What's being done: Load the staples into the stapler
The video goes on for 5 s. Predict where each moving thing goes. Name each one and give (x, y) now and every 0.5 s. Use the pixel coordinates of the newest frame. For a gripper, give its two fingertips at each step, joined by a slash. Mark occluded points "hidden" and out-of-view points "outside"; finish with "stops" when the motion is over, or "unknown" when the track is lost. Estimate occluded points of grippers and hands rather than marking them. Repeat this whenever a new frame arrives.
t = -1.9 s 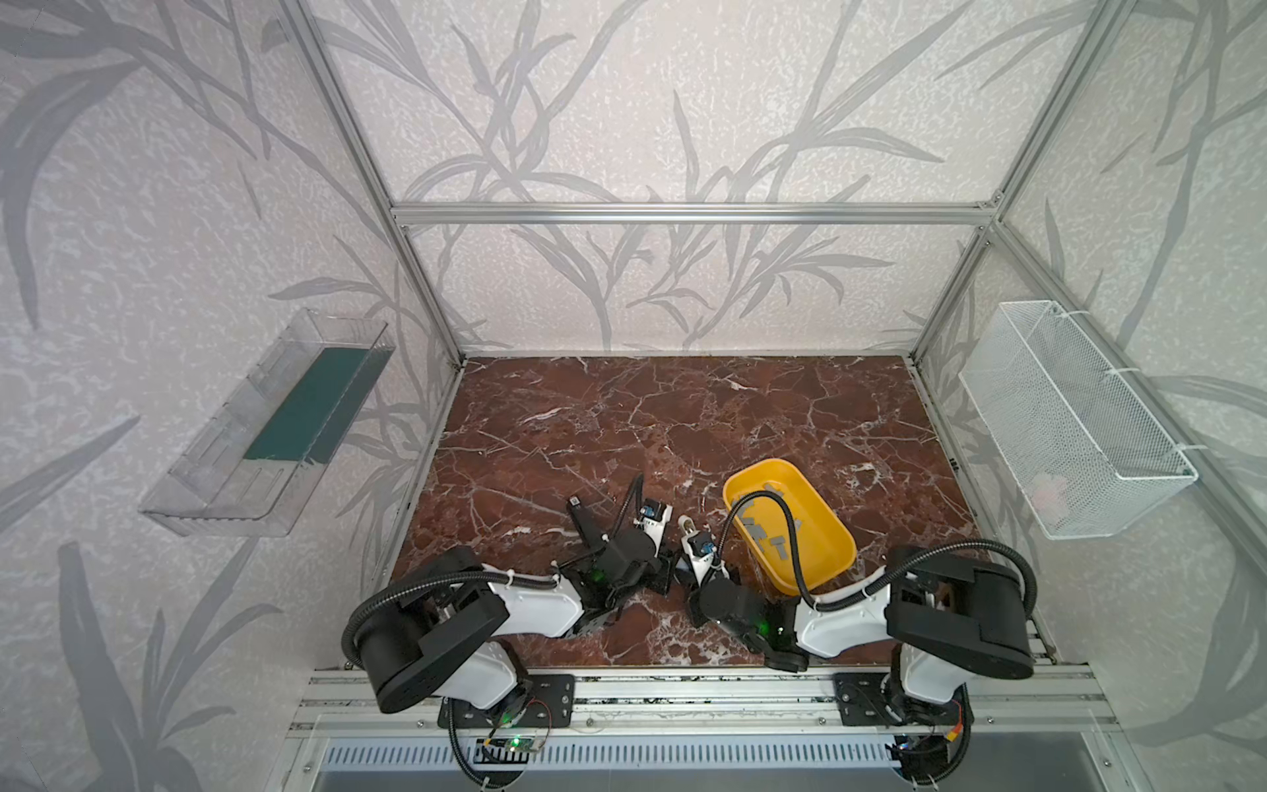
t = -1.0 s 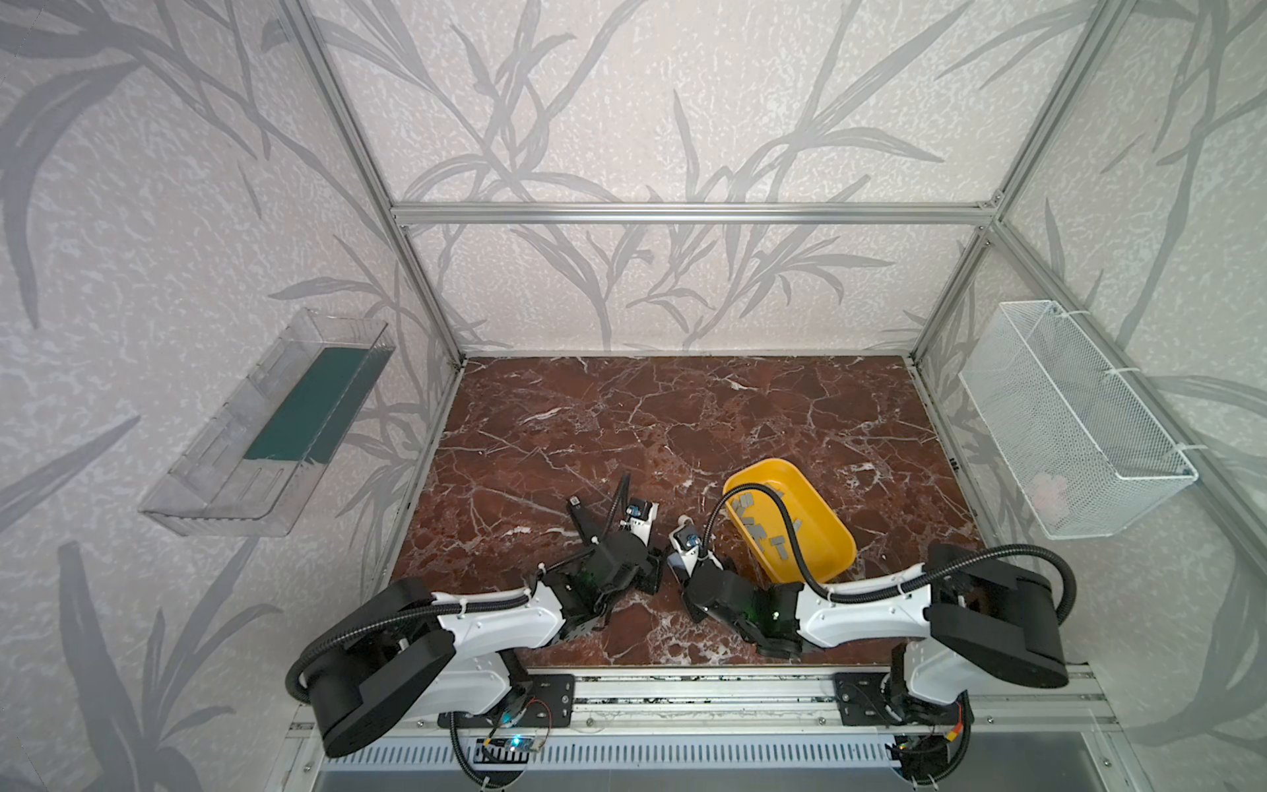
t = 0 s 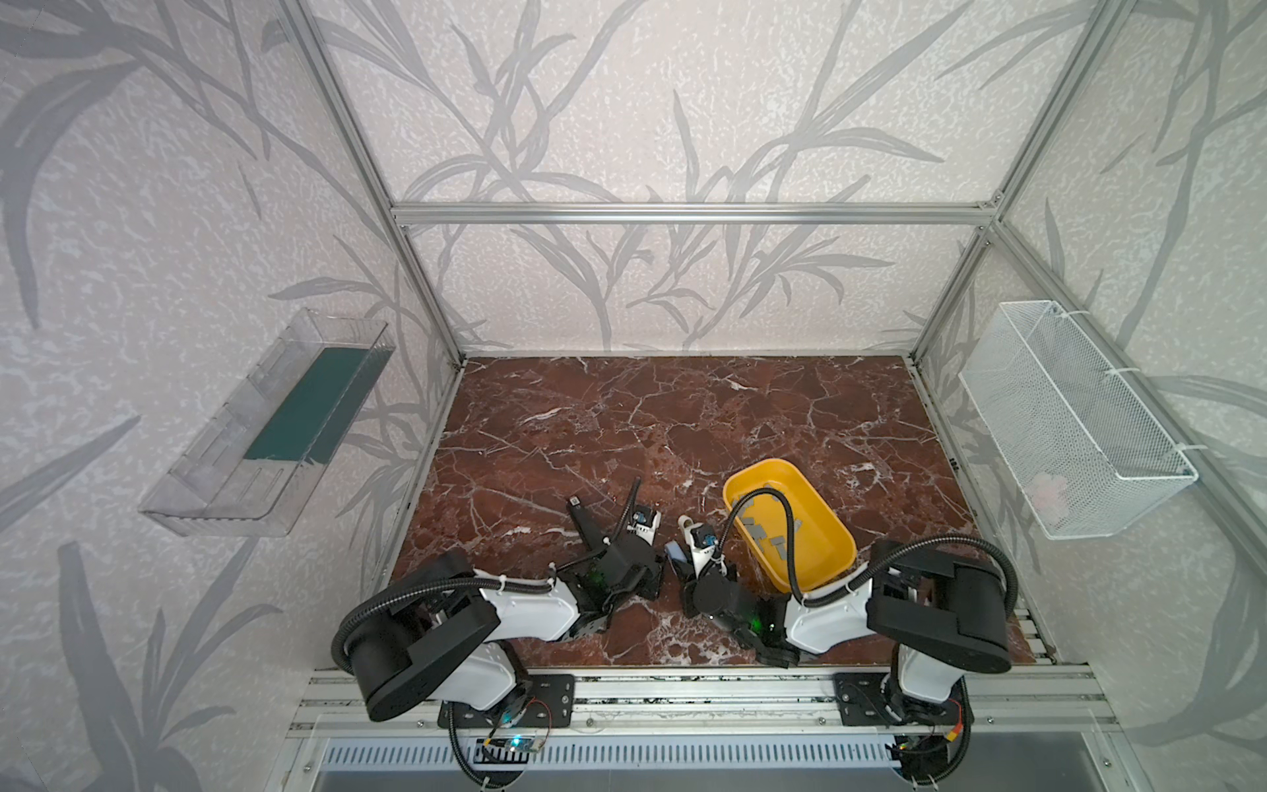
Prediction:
robot's left gripper: (652, 552)/(668, 558) (645, 531)/(665, 536) (641, 529)/(661, 533) (658, 533)/(675, 537) (662, 521)/(676, 525) (671, 525)/(684, 529) (670, 525)/(684, 530) (668, 524)/(682, 527) (663, 522)/(677, 525) (651, 515)/(666, 517) (633, 484)/(659, 487)
robot's right gripper: (677, 565)/(686, 561) (673, 564)/(683, 560) (670, 562)/(680, 559) (670, 572)/(679, 568) (668, 571)/(677, 568) (671, 568)/(681, 564) (676, 564)/(687, 557) (672, 567)/(682, 561) (668, 565)/(680, 558) (665, 565)/(686, 550) (703, 573)/(728, 556)

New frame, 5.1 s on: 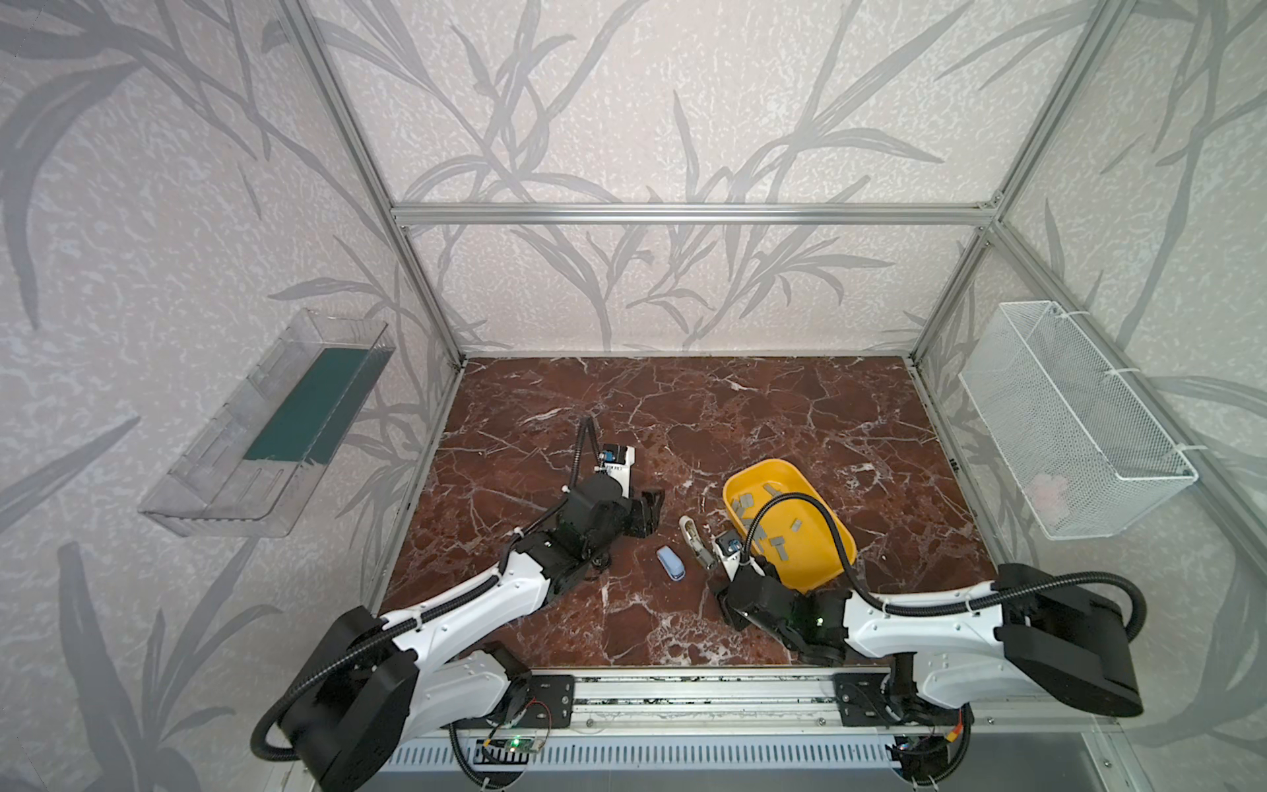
robot's left gripper: (636, 489)/(663, 492) (650, 497)/(678, 501) (659, 499)/(685, 502) (664, 500)/(688, 503) (676, 499)/(695, 502) (681, 507)/(697, 511) (701, 530)/(715, 537) (705, 533)/(718, 541) (705, 535)/(722, 547) (695, 528)/(716, 541) (675, 523)/(690, 529)
robot's right gripper: (710, 580)/(737, 562) (702, 576)/(729, 560) (704, 571)/(723, 561) (697, 567)/(715, 557) (699, 565)/(710, 559) (701, 566)/(711, 560) (700, 565)/(711, 559) (700, 567)/(715, 558) (704, 565)/(724, 552) (719, 563)/(733, 554) (701, 546)/(713, 538)

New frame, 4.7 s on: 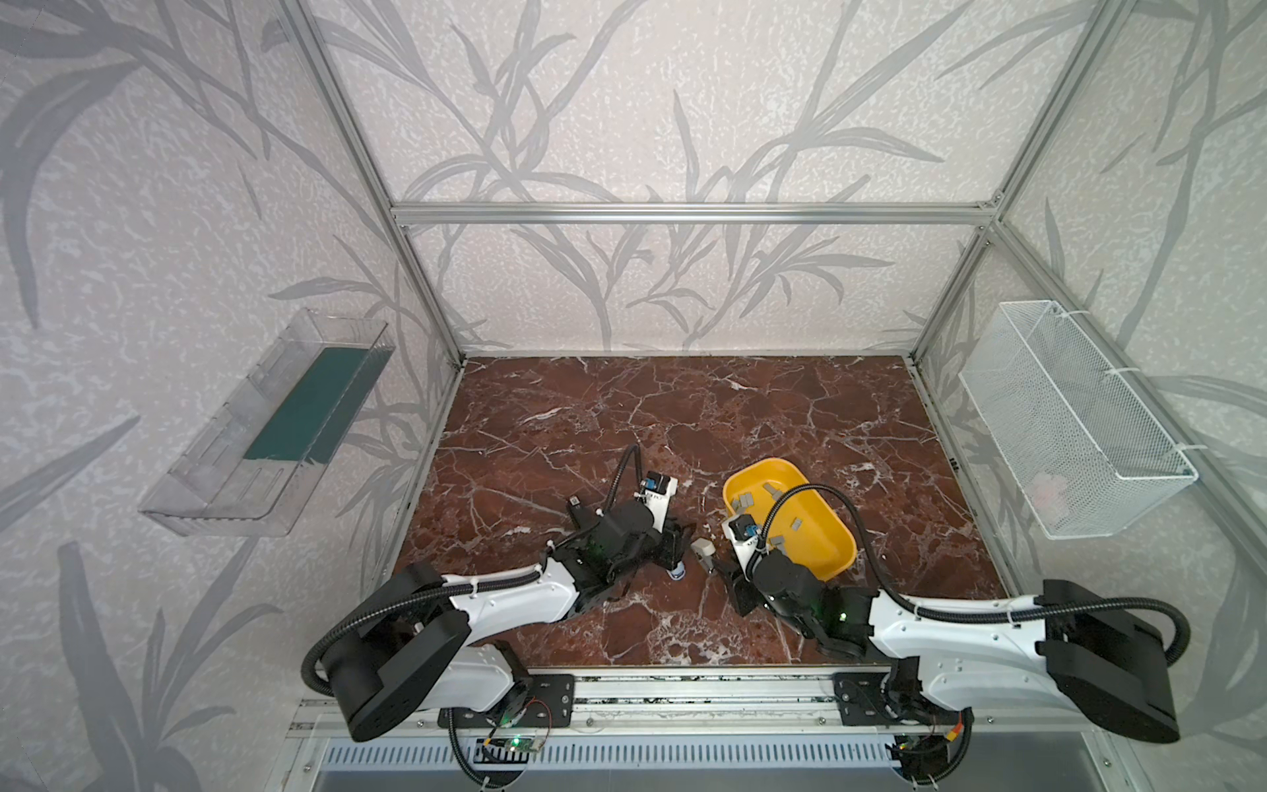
small light blue stapler: (671, 564) (671, 564) (671, 564) hidden hidden (671, 564) (671, 564) (671, 564) (665, 558) (655, 547) (644, 535)
small beige stapler: (707, 554) (707, 553) (705, 554) (709, 554) (709, 553) (711, 551) (694, 536) (685, 527) hidden hidden hidden
robot's left gripper: (680, 520)/(696, 527) (676, 526)/(690, 531) (680, 533)/(693, 539) (688, 537)/(700, 543) (685, 533)/(697, 539) (649, 500)/(670, 506) (581, 498)/(612, 497) (542, 494)/(574, 486) (546, 495)/(577, 486) (544, 496)/(575, 487) (531, 487)/(570, 473)
robot's right gripper: (714, 559)/(728, 550) (697, 538)/(709, 531) (702, 550)/(711, 544) (698, 553)/(707, 549) (696, 553)/(713, 545) (690, 557)/(719, 541) (690, 559)/(703, 552) (676, 533)/(698, 524) (685, 577)/(711, 560) (664, 574)/(676, 565) (637, 551)/(662, 535)

